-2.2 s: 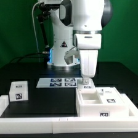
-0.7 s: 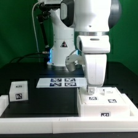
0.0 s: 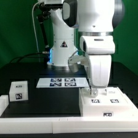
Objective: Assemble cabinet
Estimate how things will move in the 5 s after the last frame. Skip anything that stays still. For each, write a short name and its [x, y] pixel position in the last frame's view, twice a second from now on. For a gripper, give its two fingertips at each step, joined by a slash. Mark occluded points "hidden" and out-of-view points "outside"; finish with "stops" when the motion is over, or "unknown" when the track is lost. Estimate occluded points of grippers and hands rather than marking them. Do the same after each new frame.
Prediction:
gripper: [94, 95]/[93, 93] [94, 97]/[91, 90] [86, 78]/[88, 75] [85, 74]/[89, 72] [79, 75]/[94, 73] [78, 77]/[99, 75] [81, 79]/[105, 77] [80, 89]/[104, 86] [79, 92]/[104, 89] [81, 101]/[106, 99] [85, 102]/[107, 99]

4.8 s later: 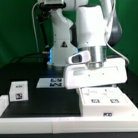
white cabinet body: [105, 103] [104, 103] [102, 101] [101, 97] [98, 92] [98, 91] [98, 91] [99, 92] stops
white cabinet door with handle: [94, 96] [92, 95] [91, 94] [90, 90] [87, 88] [88, 88] [88, 89] [89, 95] [89, 99] stops
white cabinet door with handle: [112, 95] [110, 95] [108, 93] [108, 89] [106, 87] [107, 88] [108, 89] [110, 95] [110, 99] stops
gripper: [84, 102]/[109, 99] [88, 101]/[100, 100] [91, 100]/[92, 100] [90, 91]/[91, 91] [91, 76]/[91, 76] [92, 72]/[92, 72] [94, 66]/[94, 66] [94, 65]/[94, 65] [94, 64]/[97, 64] [69, 70]/[88, 68] [29, 74]/[54, 72]

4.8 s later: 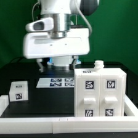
white cabinet top block: [19, 91] [19, 91] [19, 91] [19, 91] [19, 91] [19, 91] [22, 88] [33, 75] [45, 64] [56, 52] [78, 46]
gripper: [42, 73]/[66, 70] [30, 74]/[55, 72] [15, 76]/[40, 73] [8, 80]/[32, 78] [5, 88]/[28, 85] [7, 92]/[29, 88] [11, 92]/[26, 89] [21, 77]/[38, 75] [43, 52]/[61, 51] [47, 52]/[66, 50] [67, 48]/[86, 46]

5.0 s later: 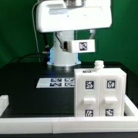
white cabinet top block: [78, 46] [94, 48] [99, 53] [102, 56] [101, 56] [103, 55] [102, 54] [101, 60] [101, 61] [101, 62] [101, 62]
gripper: [67, 48]/[86, 46] [79, 50]/[99, 48] [83, 55]/[103, 53] [88, 58]/[109, 55] [88, 58]/[108, 55] [89, 57]/[110, 55] [89, 57]/[110, 55] [87, 61]/[108, 59] [87, 64]/[108, 62] stops

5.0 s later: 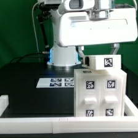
white cabinet body: [100, 93] [100, 93] [103, 93] [104, 93] stops
white cabinet door with handle: [90, 99] [90, 99] [91, 98] [92, 98] [93, 96] stops
white cabinet door with handle: [110, 98] [111, 98] [112, 99] [113, 98] stops
white cabinet top block: [101, 62] [99, 62] [101, 62] [104, 62] [107, 62] stops
gripper: [88, 64]/[109, 62] [89, 63]/[112, 62] [94, 63]/[114, 62] [98, 63]/[113, 62] [105, 63]/[112, 63] [108, 62]/[111, 64] [109, 48]/[114, 45] [106, 48]/[123, 44] [103, 49]/[131, 43] [99, 49]/[133, 44] [100, 50]/[128, 46]

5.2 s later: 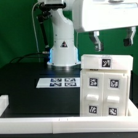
white cabinet door with handle: [93, 96] [93, 96] [92, 95] [92, 95] [91, 94] [91, 94] [91, 94] [91, 94] [91, 94] [91, 93] [91, 92]
white cabinet door with handle: [114, 98] [114, 98] [113, 97] [112, 97] [111, 97] [111, 97] [111, 97] [111, 97] [110, 97] [109, 97] [109, 96]
white cabinet top block: [107, 62] [107, 62] [107, 62] [107, 62] [106, 62] [105, 62] [104, 62] [103, 63] [105, 62] [106, 62] [107, 62]
gripper: [101, 50]/[127, 46] [107, 54]/[119, 50] [107, 63]/[112, 58] [105, 64]/[110, 60] [101, 64]/[112, 60] [97, 64]/[116, 61] [95, 63]/[117, 61] [94, 63]/[116, 62] [97, 63]/[114, 62] [99, 63]/[108, 62] [106, 62]/[106, 63]

